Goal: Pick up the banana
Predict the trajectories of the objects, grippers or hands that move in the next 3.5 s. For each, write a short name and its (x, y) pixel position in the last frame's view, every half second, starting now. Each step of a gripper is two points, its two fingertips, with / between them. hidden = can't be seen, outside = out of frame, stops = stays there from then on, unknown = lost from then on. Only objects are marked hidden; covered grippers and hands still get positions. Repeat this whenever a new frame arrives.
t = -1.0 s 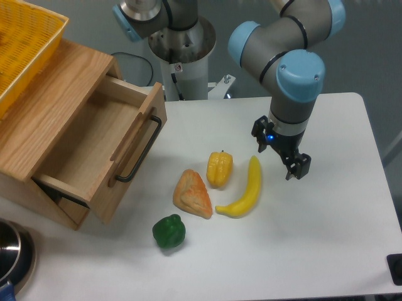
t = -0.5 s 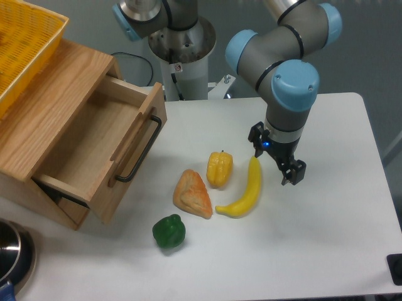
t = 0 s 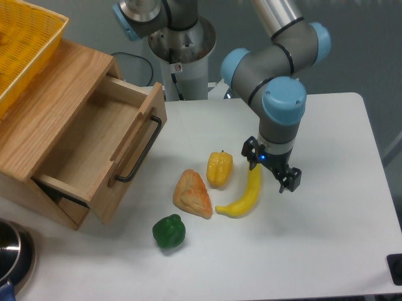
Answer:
yellow banana: (246, 194) (246, 194) (246, 194) (246, 194) (246, 193) (245, 192) (251, 192) (262, 194)
gripper: (283, 188)/(254, 168) (278, 196)/(249, 179) (275, 197)/(246, 182) (275, 190)/(246, 175) (273, 183)/(246, 169) (267, 179)/(256, 173) (271, 179)/(266, 176) (289, 178)/(283, 175)

